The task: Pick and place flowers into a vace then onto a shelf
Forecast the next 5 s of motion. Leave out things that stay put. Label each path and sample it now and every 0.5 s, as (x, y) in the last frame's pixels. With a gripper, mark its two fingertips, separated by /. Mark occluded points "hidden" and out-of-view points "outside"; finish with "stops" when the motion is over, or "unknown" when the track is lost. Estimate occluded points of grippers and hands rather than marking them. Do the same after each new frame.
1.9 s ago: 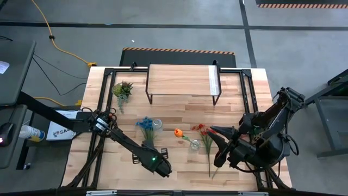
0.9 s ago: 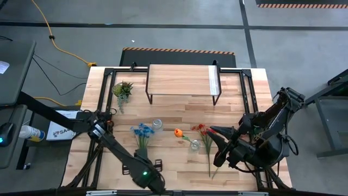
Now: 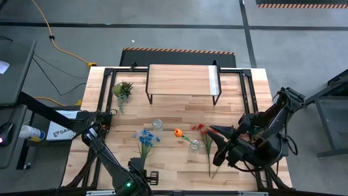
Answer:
blue flower bouquet: (145, 148) (156, 145) (156, 143) (157, 138) (153, 124) (143, 112) (144, 115) (137, 121) (133, 126) (145, 125) (172, 118)
robot's left gripper: (142, 172)/(143, 172) (152, 171)/(153, 171) (152, 172)/(153, 173) (154, 167)/(155, 168) (153, 151)/(154, 153) (145, 135)/(146, 137) (146, 136)/(147, 137) (143, 137)/(144, 139) (138, 148)/(139, 150) (141, 145)/(142, 147) (167, 137)/(167, 139)

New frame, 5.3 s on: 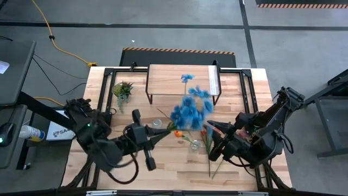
blue flower bouquet: (188, 113) (170, 161) (178, 185) (189, 172) (201, 158) (209, 149) (214, 147) (217, 147) (219, 145) (222, 142) (226, 135)
robot's left gripper: (170, 129)/(171, 131) (175, 150)/(175, 153) (178, 170)/(178, 173) (191, 165)/(191, 168) (202, 156)/(201, 158) (207, 152)/(207, 154) (210, 150)/(210, 152) (210, 151)/(210, 153) (211, 150)/(210, 152) (211, 144)/(211, 147) (210, 132)/(211, 142)
robot's right gripper: (204, 125)/(206, 121) (204, 124)/(207, 121) (201, 131)/(203, 127) (210, 141)/(213, 137) (221, 152)/(223, 147) (218, 154)/(221, 143) (208, 151)/(211, 139) (202, 150)/(204, 138) (203, 144)/(203, 143) (205, 139)/(205, 138) (209, 128)/(209, 128)

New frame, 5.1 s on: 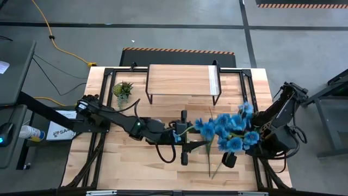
blue flower bouquet: (227, 134) (247, 124) (270, 122) (301, 152) (299, 147) (253, 119) (236, 105) (228, 95) (224, 99) (221, 106) (224, 112)
robot's left gripper: (209, 131)/(210, 142) (197, 135)/(198, 148) (184, 139)/(186, 150) (184, 141)/(185, 152) (184, 141)/(186, 151) (184, 141)/(186, 151) (184, 141)/(186, 151) (184, 141)/(186, 151) (165, 146)/(166, 157) (150, 151)/(151, 163) (148, 152)/(149, 164)
robot's right gripper: (210, 126)/(210, 126) (218, 118)/(218, 118) (233, 135)/(233, 135) (259, 169)/(259, 168) (256, 166)/(256, 166) (221, 122)/(221, 122) (225, 98)/(225, 98) (224, 92)/(224, 92) (222, 101)/(223, 100) (214, 122)/(214, 122) (207, 127)/(207, 126)

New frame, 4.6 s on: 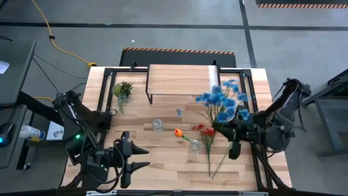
blue flower bouquet: (221, 108) (225, 112) (230, 117) (214, 125) (207, 128) (207, 132) (210, 129) (210, 128) (206, 129) (203, 131) (200, 134)
robot's left gripper: (149, 152)/(151, 163) (148, 154)/(149, 166) (142, 157)/(143, 169) (139, 156)/(140, 168) stops
robot's right gripper: (212, 125)/(212, 125) (209, 125)/(209, 125) (215, 127)/(215, 127) (204, 130)/(204, 130) (199, 132)/(200, 132) (201, 134)/(201, 133) (202, 133)/(203, 133) (201, 133)/(201, 133) (199, 133)/(199, 133) (197, 135)/(197, 135) (196, 137)/(196, 137)

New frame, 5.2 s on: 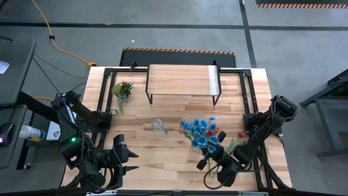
blue flower bouquet: (199, 136) (198, 136) (196, 137) (193, 139) (191, 142) (191, 143) stops
robot's right gripper: (195, 138)/(196, 137) (195, 139)/(196, 137) (194, 140)/(195, 138) (193, 142)/(195, 140) (192, 144)/(195, 139) (191, 147)/(195, 140) (192, 150)/(196, 142) (195, 155)/(198, 146) (198, 157)/(200, 149) (209, 165)/(211, 157) (217, 167)/(221, 161)

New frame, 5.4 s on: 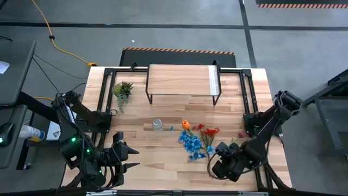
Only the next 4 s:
robot's right gripper: (215, 165)/(220, 159) (227, 166)/(233, 160) (221, 158)/(226, 151) (214, 162)/(219, 156) (208, 166)/(213, 160) (208, 165)/(213, 160) (210, 164)/(213, 160) (213, 162)/(213, 161) (217, 159)/(217, 158)

